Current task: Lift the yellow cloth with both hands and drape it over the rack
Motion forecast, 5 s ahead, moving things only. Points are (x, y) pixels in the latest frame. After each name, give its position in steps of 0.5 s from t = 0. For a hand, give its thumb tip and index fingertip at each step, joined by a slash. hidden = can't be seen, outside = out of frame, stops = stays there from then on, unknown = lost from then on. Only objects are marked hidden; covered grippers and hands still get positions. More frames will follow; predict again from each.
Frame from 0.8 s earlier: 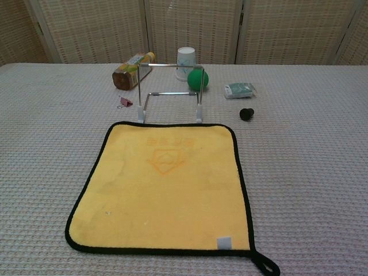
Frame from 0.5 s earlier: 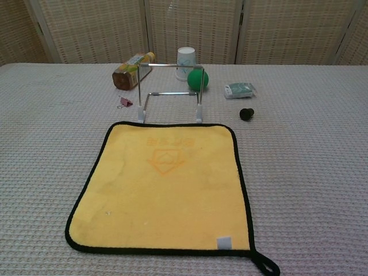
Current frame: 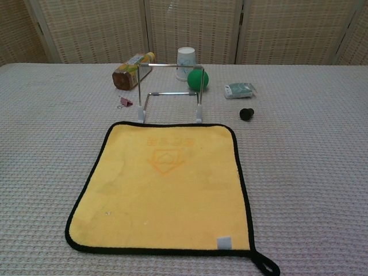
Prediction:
left robot hand: outside (0, 170)/(14, 130) (22, 222)/(53, 189) (45, 242)/(73, 212) (63, 246)/(87, 220) (75, 242)/(95, 217) (87, 228)/(98, 213) (93, 219)/(97, 210) (90, 219)/(94, 210) (88, 220)/(93, 211) (88, 221)/(93, 212)
right robot hand: outside outside outside outside outside outside outside outside (306, 221)/(276, 191) (268, 260)/(239, 232) (259, 263)/(231, 237)

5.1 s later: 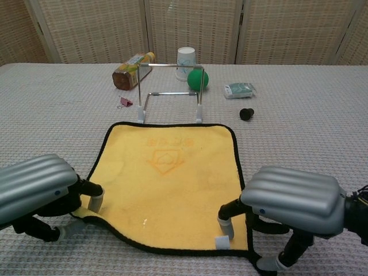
yellow cloth with dark backing: (166, 187) (164, 187) (164, 177) (164, 142) (166, 99) (170, 75) (171, 66) (174, 62) (174, 67) (167, 77) (168, 86)
left robot hand: (88, 221)/(93, 213) (86, 222)/(90, 213) (90, 197)/(93, 188) (97, 128)/(100, 115) (111, 51)/(113, 33) (124, 17)/(124, 3) (125, 3)/(126, 0) (128, 0)/(128, 0) (127, 2)/(127, 0) (124, 18)/(124, 3) (115, 38)/(118, 7)
right robot hand: (258, 263)/(229, 238) (247, 254)/(227, 236) (224, 219)/(215, 207) (209, 147)/(206, 136) (206, 62)/(205, 49) (211, 15)/(211, 4) (213, 3)/(213, 0) (219, 0)/(218, 0) (218, 11)/(217, 0) (219, 27)/(210, 0) (238, 35)/(231, 0)

